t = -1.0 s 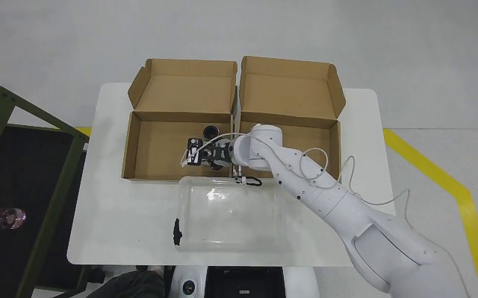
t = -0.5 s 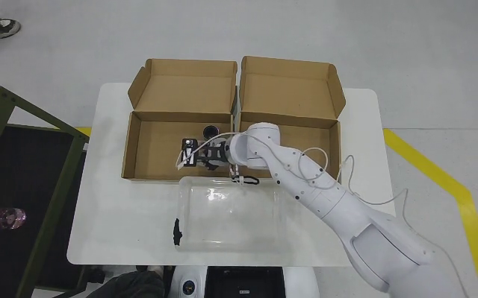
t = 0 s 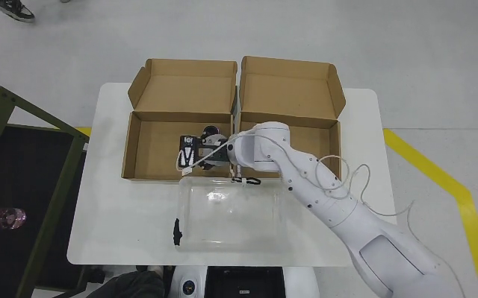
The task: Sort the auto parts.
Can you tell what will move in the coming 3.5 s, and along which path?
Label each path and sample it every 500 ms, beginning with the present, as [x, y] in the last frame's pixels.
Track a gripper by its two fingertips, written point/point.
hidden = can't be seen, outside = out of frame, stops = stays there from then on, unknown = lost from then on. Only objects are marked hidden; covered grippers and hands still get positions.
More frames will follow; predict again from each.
robot's right gripper: [187, 164]/[188, 140] [201, 172]/[204, 144] [234, 176]/[241, 148] [267, 172]/[285, 140] [295, 172]/[321, 145] [316, 183]/[356, 153] [324, 182]/[368, 157] [324, 182]/[368, 157]

